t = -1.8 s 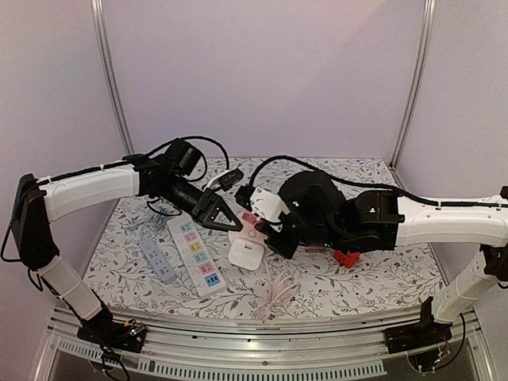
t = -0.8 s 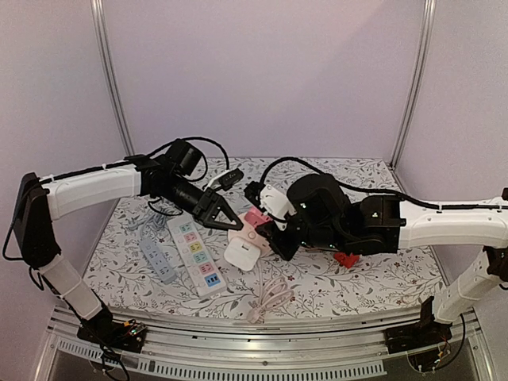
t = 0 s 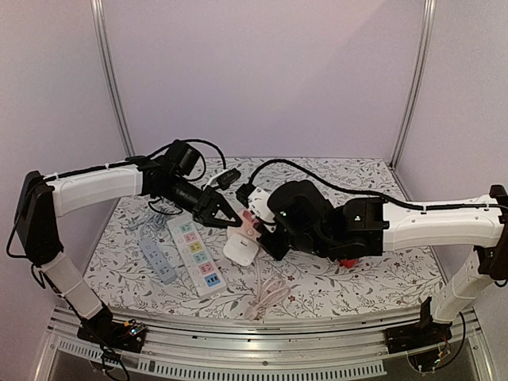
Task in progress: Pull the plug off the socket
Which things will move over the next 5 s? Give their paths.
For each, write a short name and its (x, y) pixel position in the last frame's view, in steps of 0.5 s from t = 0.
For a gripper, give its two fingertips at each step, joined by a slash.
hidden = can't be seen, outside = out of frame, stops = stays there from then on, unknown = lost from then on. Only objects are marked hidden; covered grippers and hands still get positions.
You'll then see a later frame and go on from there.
round pink power socket: (247, 231) (249, 233) (245, 232) (230, 211) (214, 189) (199, 167) (199, 170) (204, 177) (227, 201) (238, 212) (238, 212)
flat pink plug adapter: (253, 217) (257, 212) (251, 220) (255, 225) (259, 230) (263, 236) (255, 251) (249, 264) (254, 268) (257, 271) (257, 272)
white charger plug: (240, 250) (237, 248) (237, 248) (225, 228) (213, 209) (200, 189) (201, 191) (205, 198) (223, 221) hidden hidden
robot's left gripper: (238, 226)/(240, 223) (240, 224)/(241, 222) (238, 224)/(240, 222) (231, 220)/(234, 218) (198, 172)/(200, 171) (185, 166)/(188, 165) (184, 168)/(188, 167) (190, 175)/(194, 174) (219, 200)/(223, 199) (226, 209)/(230, 207) (227, 209)/(230, 208)
robot's right gripper: (257, 226)/(261, 221) (257, 225)/(261, 222) (255, 230)/(259, 225) (253, 220)/(258, 214) (281, 213)/(286, 211) (261, 247)/(265, 246) (260, 257)/(268, 255) (266, 256)/(282, 252) (239, 244)/(263, 220) (221, 244)/(243, 213) (224, 241)/(246, 209)

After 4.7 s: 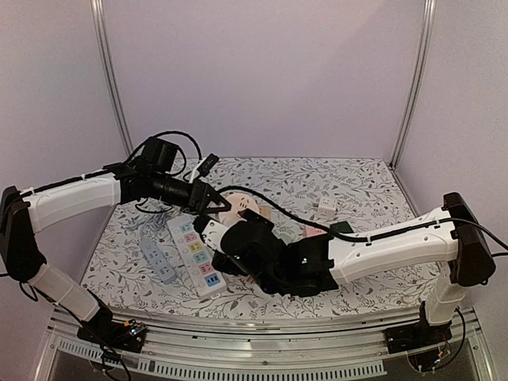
round pink power socket: (239, 213) (237, 212) (235, 216) (235, 217) (237, 218) (239, 220) (240, 222) stops
robot's left gripper: (226, 209)/(230, 208) (226, 208)/(230, 207) (225, 209)/(229, 209) (224, 210)/(229, 210) (226, 212)/(230, 211) (229, 214)/(232, 214) (230, 217)/(234, 217) (230, 216)/(234, 217) (233, 216)/(237, 217) (235, 217)/(238, 219) (231, 216)/(234, 217)
robot's right gripper: (219, 246)/(240, 213) (227, 239)/(249, 207) (240, 218)/(272, 188) (231, 244)/(256, 210) (227, 241)/(244, 216) (235, 233)/(245, 217) (235, 235)/(242, 223) (236, 233)/(239, 228) (239, 232)/(242, 228) (239, 235)/(243, 230) (235, 234)/(239, 229)

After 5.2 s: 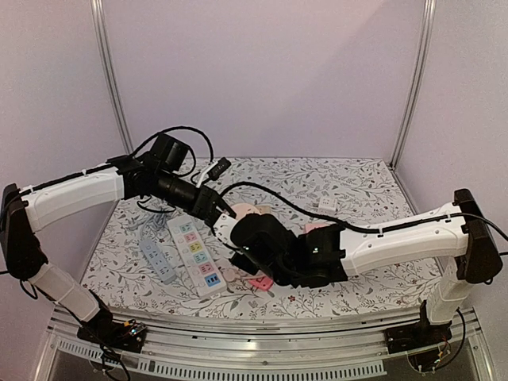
flat pink plug adapter: (261, 279) (262, 280) (262, 281) (262, 281) (262, 281) (264, 285) (266, 288) (266, 289) (266, 289) (273, 297) (273, 298)
robot's right gripper: (236, 234)/(239, 229) (239, 230)/(243, 226) (236, 232)/(240, 227) (234, 231)/(237, 226) (239, 229)/(243, 224) (239, 230)/(242, 225) (236, 231)/(240, 226) (240, 224)/(244, 219) (241, 225)/(244, 221) (238, 236)/(242, 230) (255, 224)/(259, 220)

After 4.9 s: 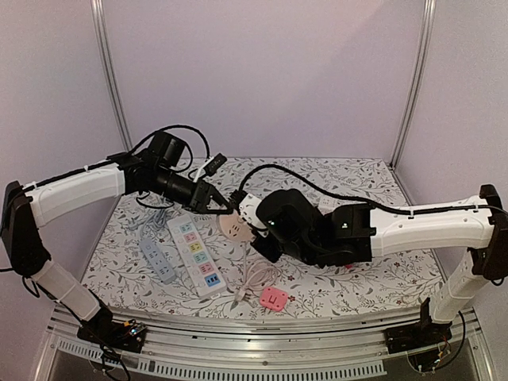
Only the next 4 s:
round pink power socket: (237, 221) (232, 214) (222, 210) (222, 210) (225, 211) (228, 215) (231, 222) stops
robot's left gripper: (229, 211)/(232, 211) (221, 207)/(225, 206) (211, 204)/(216, 203) (210, 204)/(215, 203) (215, 205)/(220, 204) (219, 208)/(225, 206) (212, 206)/(230, 202) (172, 172)/(194, 167) (116, 179)/(139, 171)
robot's right gripper: (254, 226)/(258, 222) (277, 224)/(282, 221) (284, 246)/(289, 245) (278, 257)/(289, 255) (280, 240)/(307, 234) (313, 216)/(344, 210) (326, 219)/(358, 210) (355, 201)/(386, 201) (394, 196)/(420, 204)

